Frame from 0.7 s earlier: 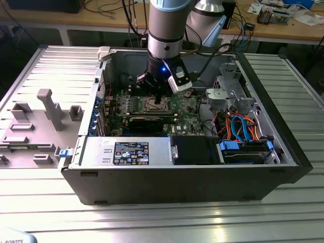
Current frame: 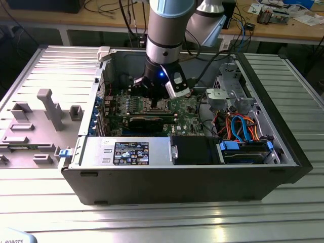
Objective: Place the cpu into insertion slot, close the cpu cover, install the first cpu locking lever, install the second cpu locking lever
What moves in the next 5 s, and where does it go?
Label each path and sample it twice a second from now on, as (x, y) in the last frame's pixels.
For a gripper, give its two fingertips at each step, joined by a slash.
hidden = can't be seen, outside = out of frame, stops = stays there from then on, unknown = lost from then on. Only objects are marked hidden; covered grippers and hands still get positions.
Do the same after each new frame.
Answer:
gripper: (155, 105)/(154, 105) (149, 107)/(149, 107) (147, 108)/(147, 108) (145, 111)/(145, 111) stops

